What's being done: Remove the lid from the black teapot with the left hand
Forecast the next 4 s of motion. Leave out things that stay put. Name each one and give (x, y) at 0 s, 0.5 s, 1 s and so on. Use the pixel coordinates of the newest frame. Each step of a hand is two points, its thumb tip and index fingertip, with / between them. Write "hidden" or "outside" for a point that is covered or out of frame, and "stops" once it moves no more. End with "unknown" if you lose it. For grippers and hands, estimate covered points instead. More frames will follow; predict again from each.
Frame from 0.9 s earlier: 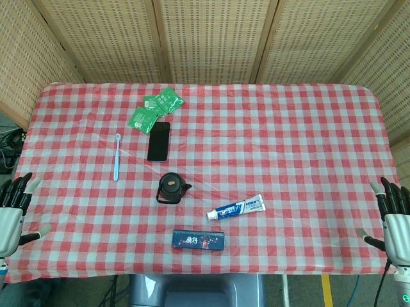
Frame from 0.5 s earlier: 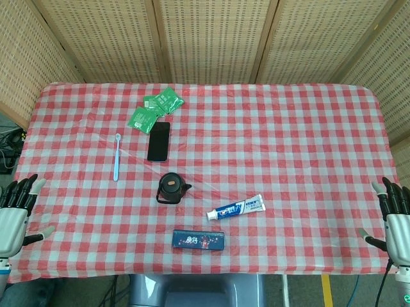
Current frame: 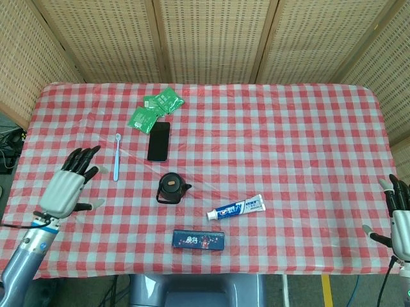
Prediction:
black teapot lid: (171, 182) (171, 182) (171, 182) (171, 182) (171, 183) (170, 184) (158, 170) (138, 168) (141, 174)
left robot hand: (103, 201)/(107, 171) (147, 189)/(150, 171) (165, 188)/(168, 175) (169, 188)/(173, 178) (169, 187)/(172, 181) (169, 186)/(171, 181) (157, 172)/(158, 167) (136, 170)/(138, 164) (140, 182)/(140, 153)

